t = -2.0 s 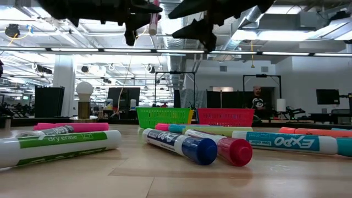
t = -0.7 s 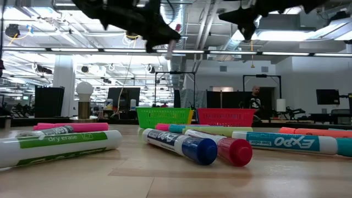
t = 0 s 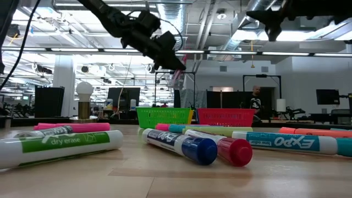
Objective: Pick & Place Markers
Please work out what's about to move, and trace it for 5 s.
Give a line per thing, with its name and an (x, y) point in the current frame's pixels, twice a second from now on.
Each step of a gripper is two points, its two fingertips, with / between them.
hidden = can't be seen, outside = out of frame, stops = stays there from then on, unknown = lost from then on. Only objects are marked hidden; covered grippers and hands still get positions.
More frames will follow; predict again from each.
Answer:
pink-capped white marker: (179, 70) (179, 84) (177, 94) (174, 104) (173, 109) hidden hidden hidden hidden hidden hidden
robot's left gripper: (184, 70)/(185, 69) (185, 83)/(186, 82) (183, 95)/(183, 95) (180, 100)/(180, 100) (178, 111)/(179, 110) (178, 111)/(179, 111) (179, 91)/(181, 91) (178, 47)/(180, 41) (182, 22)/(184, 7) (169, 18)/outside (153, 31)/(165, 19)
robot's right gripper: outside/(246, 14) (254, 16)/(251, 30) (254, 15)/(251, 30) (254, 16)/(251, 30) (254, 16)/(251, 30) (254, 16)/(251, 30) (254, 16)/(251, 31) (254, 21)/(252, 35) stops

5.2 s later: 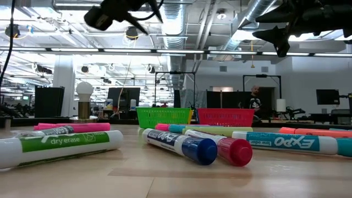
white marker with dark green cap: (46, 133) (46, 133) (45, 133) (45, 133) (52, 132) (68, 110) (93, 56) (129, 10) (144, 28) (162, 56) (164, 44)
robot's left gripper: (148, 35)/(161, 23) (95, 62)/(115, 51) (52, 100)/(81, 91) (28, 141)/(60, 134) (25, 158)/(52, 153) (58, 141)/(71, 138) (107, 52)/(114, 45) (130, 12)/(133, 5) (146, 34)/(148, 29) (163, 59)/(165, 56) (164, 48)/(166, 47)
robot's right gripper: (254, 22)/(252, 35) (256, 33)/(254, 45) stops

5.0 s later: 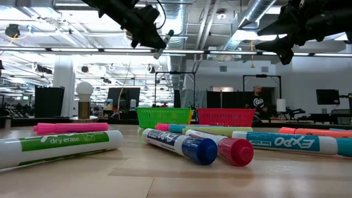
white marker with dark green cap: (164, 44) (171, 57) (178, 70) (187, 87) (180, 99) (178, 103) (176, 111) (176, 112) hidden hidden hidden
robot's left gripper: (164, 48)/(166, 47) (166, 45)/(167, 44) (184, 71)/(185, 70) (186, 90)/(188, 90) (178, 103)/(179, 103) (175, 104)/(176, 104) (174, 115)/(175, 115) (174, 115)/(174, 115) (174, 115)/(175, 115) (178, 83)/(181, 83) (184, 48)/(187, 42)

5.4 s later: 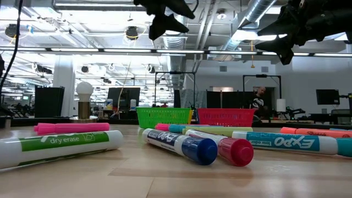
lime green Expo marker: (49, 149) (49, 149) (49, 149) (49, 149) (49, 149) (51, 149) (55, 150) (57, 150) (59, 106) (94, 26) hidden
robot's left gripper: (188, 31)/(193, 18) (170, 23)/(178, 3) (143, 11)/outside (88, 52)/(109, 26) (69, 85)/(91, 63) (54, 133)/(75, 121) (46, 169)/(68, 163) (55, 170)/(63, 168) (68, 135)/(75, 133) (103, 30)/(111, 22) outside

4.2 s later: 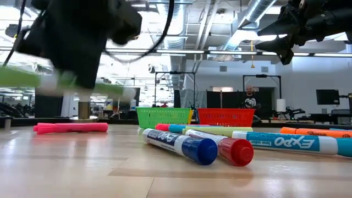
lime green Expo marker: (61, 84) (105, 7) hidden (144, 6) (157, 28) (161, 42) (164, 46) (171, 41) (177, 70) (174, 95) (175, 98)
robot's left gripper: (79, 94)/(85, 89) (115, 7)/outside outside (149, 11)/(151, 3) (160, 34)/(161, 29) (162, 47)/(163, 44) (166, 49)/(167, 47) (172, 43)/(173, 42) (181, 70)/(181, 70) (176, 95)/(177, 96) (178, 97)/(178, 98)

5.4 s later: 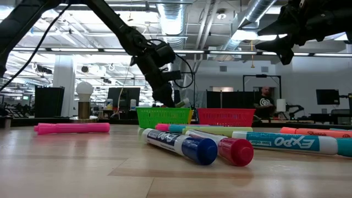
robot's left gripper: (175, 109)/(175, 110) (174, 114)/(174, 115) (174, 113)/(175, 115) (177, 81)/(179, 82) (178, 30)/(181, 26) (181, 7)/outside outside outside outside outside (190, 33)/(212, 12)

